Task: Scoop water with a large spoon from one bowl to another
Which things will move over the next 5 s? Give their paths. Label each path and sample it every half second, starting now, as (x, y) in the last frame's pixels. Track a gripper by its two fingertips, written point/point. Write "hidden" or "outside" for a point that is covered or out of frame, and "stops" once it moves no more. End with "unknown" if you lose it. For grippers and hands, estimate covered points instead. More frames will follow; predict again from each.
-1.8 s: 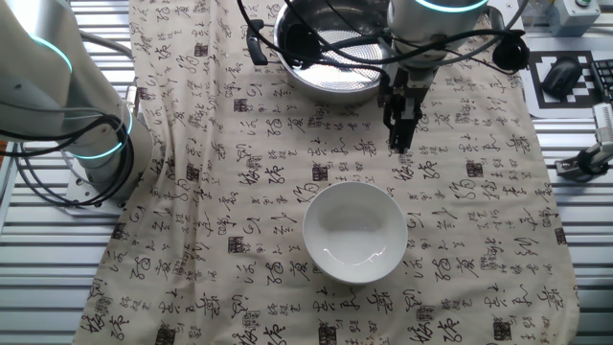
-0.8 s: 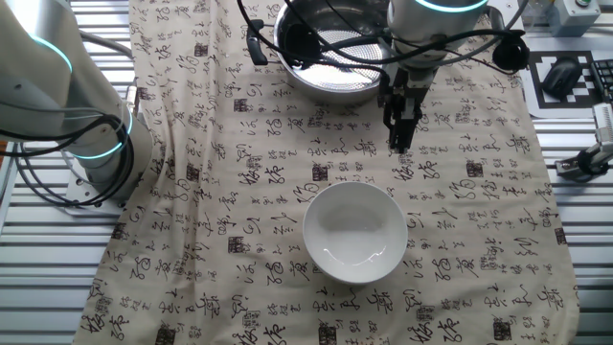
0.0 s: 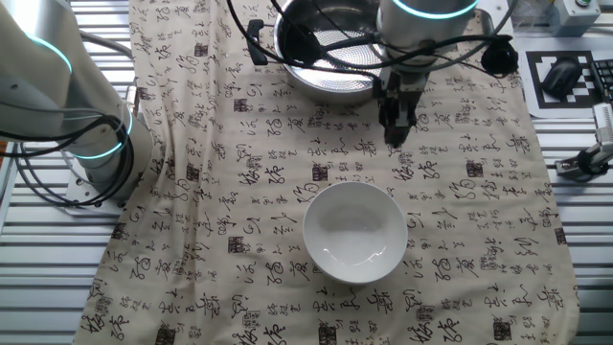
gripper: (386, 111)/(389, 141) (387, 121)/(388, 132) (387, 126)/(387, 126) (386, 119)/(386, 119) (384, 108)/(384, 108) (381, 110)/(381, 110) (382, 112)/(382, 112) (385, 99)/(385, 99) (389, 64)/(389, 64) stops

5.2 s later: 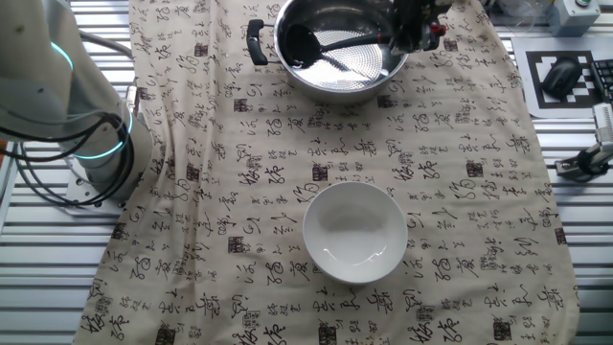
gripper: (394, 51)/(394, 52) (397, 28)/(400, 43) (395, 32)/(398, 40) (395, 33)/(398, 41) (399, 27)/(402, 42) (406, 23)/(407, 40) (406, 21)/(408, 41) (405, 19)/(409, 43) (407, 21)/(409, 46) (406, 26)/(408, 50) (403, 28)/(403, 52)

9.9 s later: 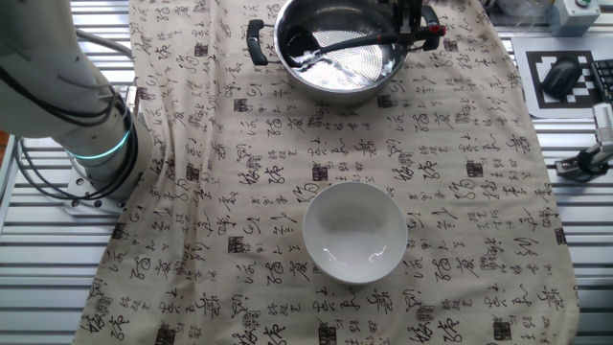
black ladle with red-accented handle: (358, 42) (359, 43) (361, 41) (366, 36) (368, 34) (368, 32) (368, 30) (367, 27) (364, 24) stops
gripper: (405, 33)/(403, 49) (405, 36)/(404, 45) (409, 29)/(409, 38) (416, 19)/(416, 28) (416, 18)/(417, 27) (418, 9)/(419, 18) (421, 1)/(423, 11) outside/(421, 6) outside outside outside

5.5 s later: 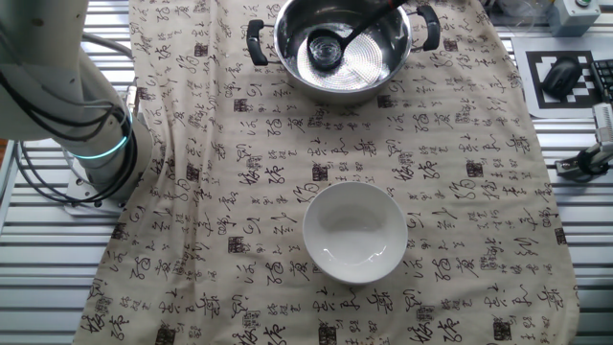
black ladle with red-accented handle: (361, 25) (359, 26) (356, 28) (354, 29) (354, 29) (354, 29) (350, 28) (347, 25) stops
gripper: outside outside outside/(402, 3) outside/(403, 3) outside/(402, 3) outside/(402, 3) outside/(397, 2) outside outside stops

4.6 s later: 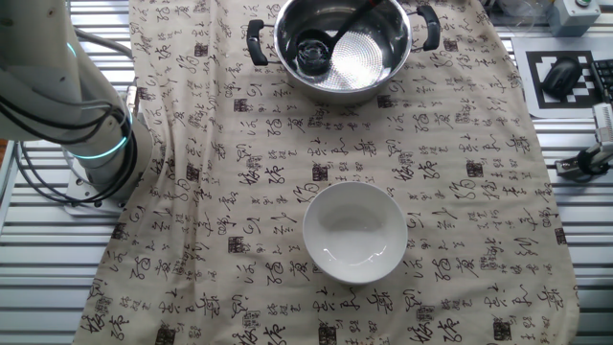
black ladle with red-accented handle: (346, 23) (348, 24) (349, 24) (350, 26) (349, 25) (347, 25) (345, 24) (341, 21) (333, 18) (330, 17) (328, 16)

